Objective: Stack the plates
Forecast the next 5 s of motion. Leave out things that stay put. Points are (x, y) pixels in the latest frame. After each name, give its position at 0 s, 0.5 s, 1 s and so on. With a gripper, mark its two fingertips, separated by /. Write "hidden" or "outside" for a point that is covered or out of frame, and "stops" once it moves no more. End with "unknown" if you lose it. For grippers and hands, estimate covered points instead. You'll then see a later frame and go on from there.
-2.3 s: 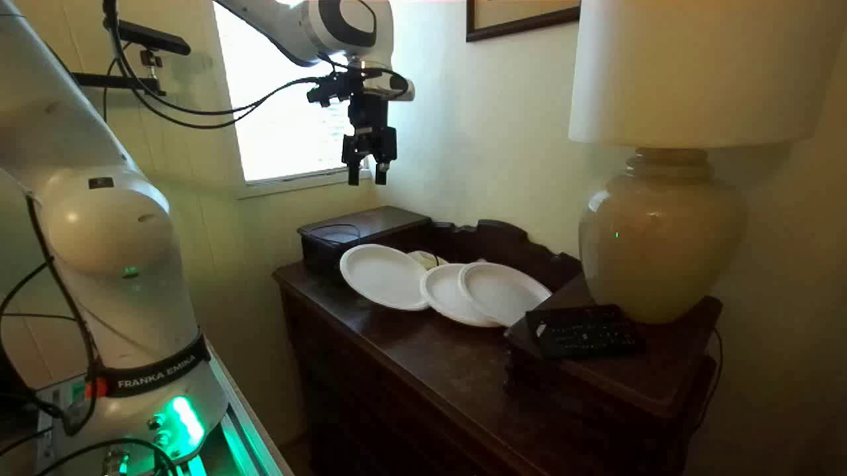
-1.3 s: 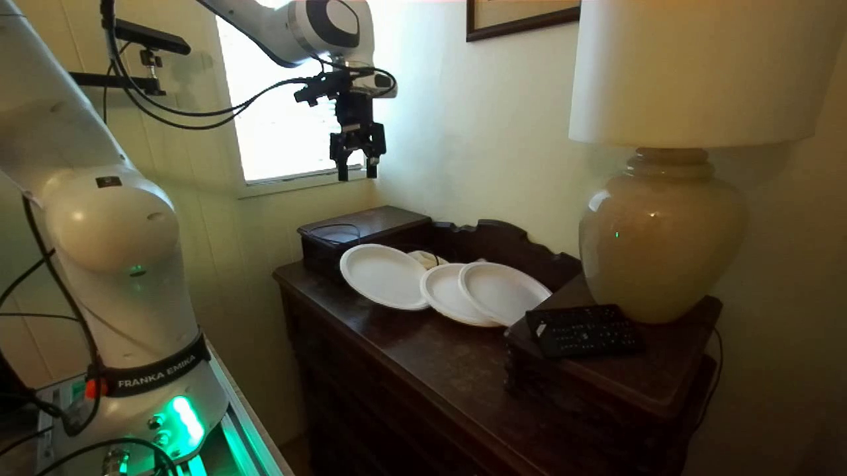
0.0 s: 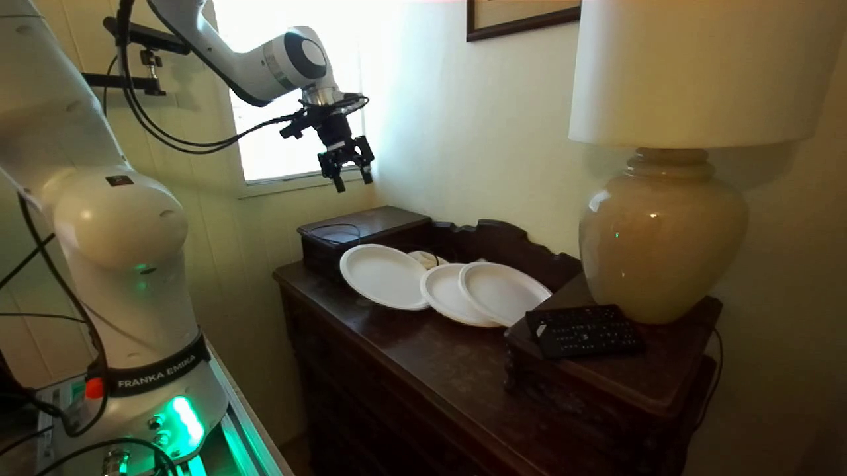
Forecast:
white paper plate: (386, 276) (386, 276) (386, 276) (386, 276) (386, 276) (386, 276) (386, 278) (384, 276) (381, 259) (382, 243) (403, 244)
gripper: (369, 183)/(345, 191) (362, 212)/(337, 220) (361, 227)/(336, 234) (359, 234)/(334, 240) (363, 243)/(339, 249) (364, 251)/(345, 255) (358, 254)/(349, 256) (357, 252)/(355, 253) (355, 229)/(353, 229) (354, 213)/(352, 213) (369, 217)/(368, 217)

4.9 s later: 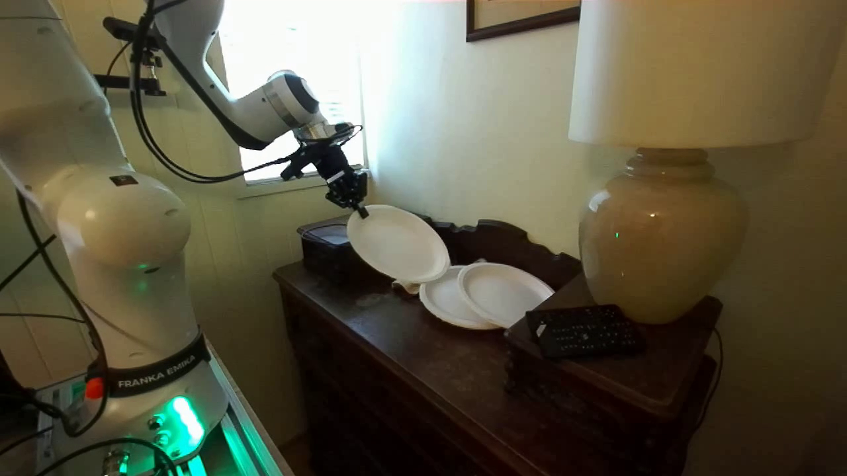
white paper plate: (398, 245) (424, 241) (445, 239) (454, 248) (471, 259) (481, 270) (492, 278) (498, 282) (502, 285) (508, 289) (509, 292)
gripper: (366, 216)/(365, 217) (393, 219)/(392, 220) (404, 225)/(403, 225) (412, 234)/(410, 235) (427, 243)/(426, 244) (438, 251)/(437, 252) (450, 259)/(448, 260) (456, 262)/(455, 262) (461, 264)/(460, 265) (472, 265)/(464, 270) (473, 264)/(451, 275)

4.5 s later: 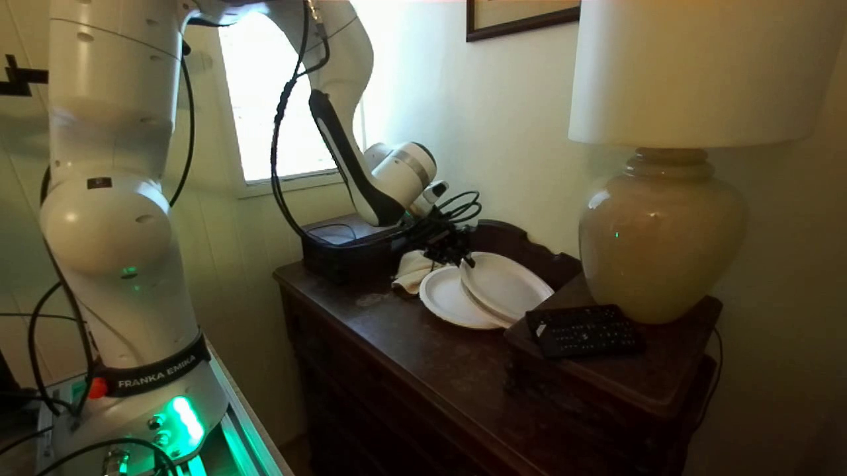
white paper plate: (508, 288) (509, 292) (510, 294) (510, 293) (503, 290) (491, 286) (479, 282) (472, 284) (470, 290) stops
white paper plate: (507, 296) (507, 296) (507, 296) (508, 296) (502, 294) (490, 290) (479, 286) (472, 288) (471, 294) stops
gripper: (472, 265)/(465, 269) (474, 264)/(452, 275) (473, 266)/(446, 280) (478, 274)/(465, 281) (473, 275)/(470, 277) (461, 263)/(459, 265) (440, 264)/(438, 266) (435, 267)/(432, 269) (439, 261)/(426, 271) (441, 248)/(420, 265) (428, 256)/(402, 267)

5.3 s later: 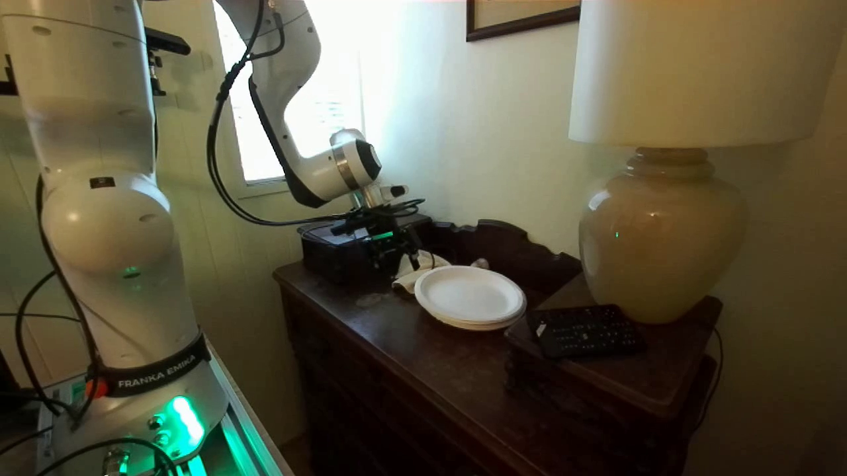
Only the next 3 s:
gripper: (416, 268)/(388, 275) (407, 291)/(387, 287) (406, 303)/(400, 300) (418, 312)/(418, 311) (428, 308)/(427, 308) (408, 290)/(401, 287) (427, 240)/(406, 235)

